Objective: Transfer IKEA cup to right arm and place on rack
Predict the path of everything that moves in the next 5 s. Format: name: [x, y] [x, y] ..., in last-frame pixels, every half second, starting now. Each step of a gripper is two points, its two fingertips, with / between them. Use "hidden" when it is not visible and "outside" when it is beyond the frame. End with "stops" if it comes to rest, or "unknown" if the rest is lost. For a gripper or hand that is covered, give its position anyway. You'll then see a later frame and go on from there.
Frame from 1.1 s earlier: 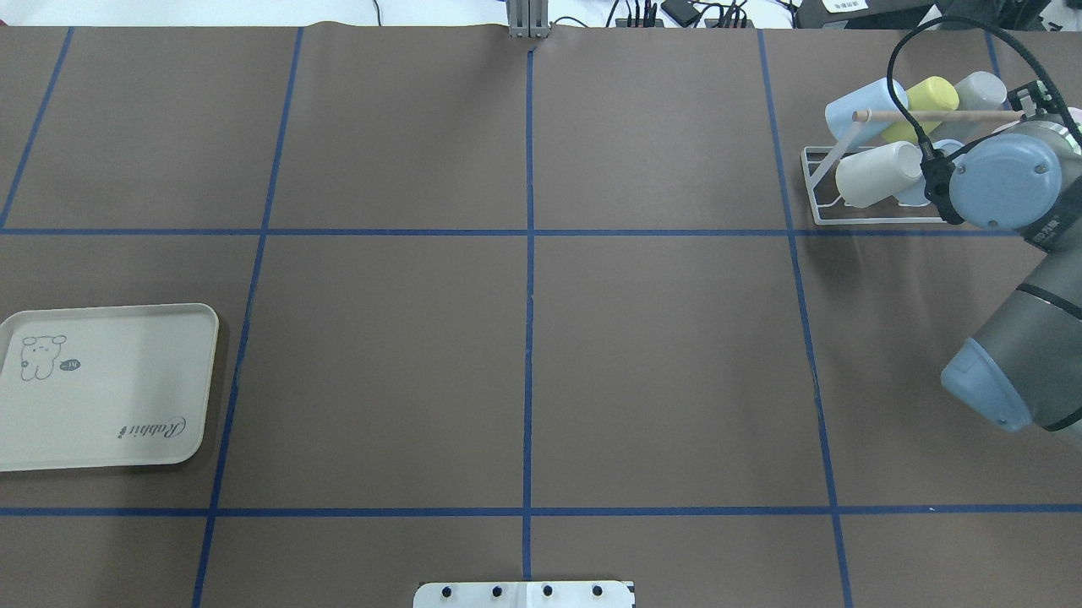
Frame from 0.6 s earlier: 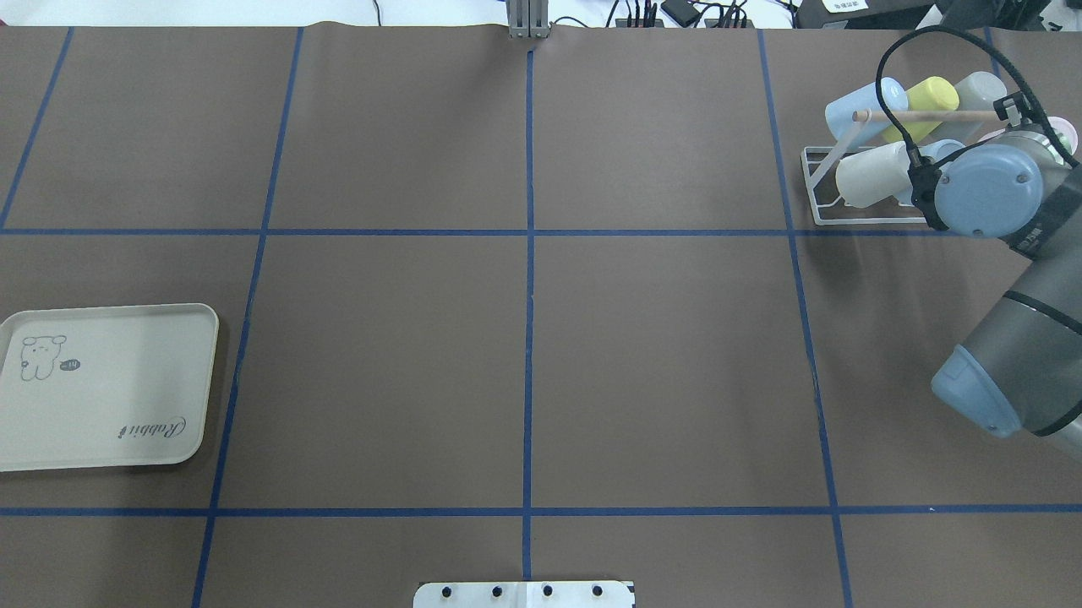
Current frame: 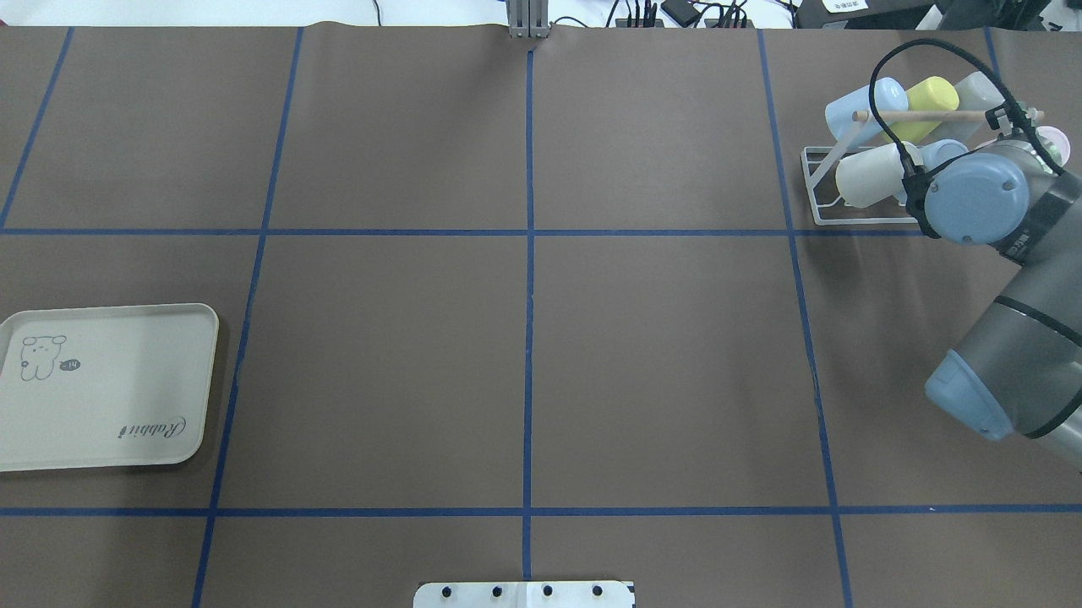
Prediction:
pink cup: [1033, 144] hidden hidden hidden hidden [986, 160] stops
robot's right gripper: [1047, 175]/[1027, 129] [1023, 188]/[996, 130] [1018, 183]/[989, 123] [1024, 160]/[1007, 91] [1040, 164]/[1047, 91] [1056, 180]/outside outside outside outside outside outside

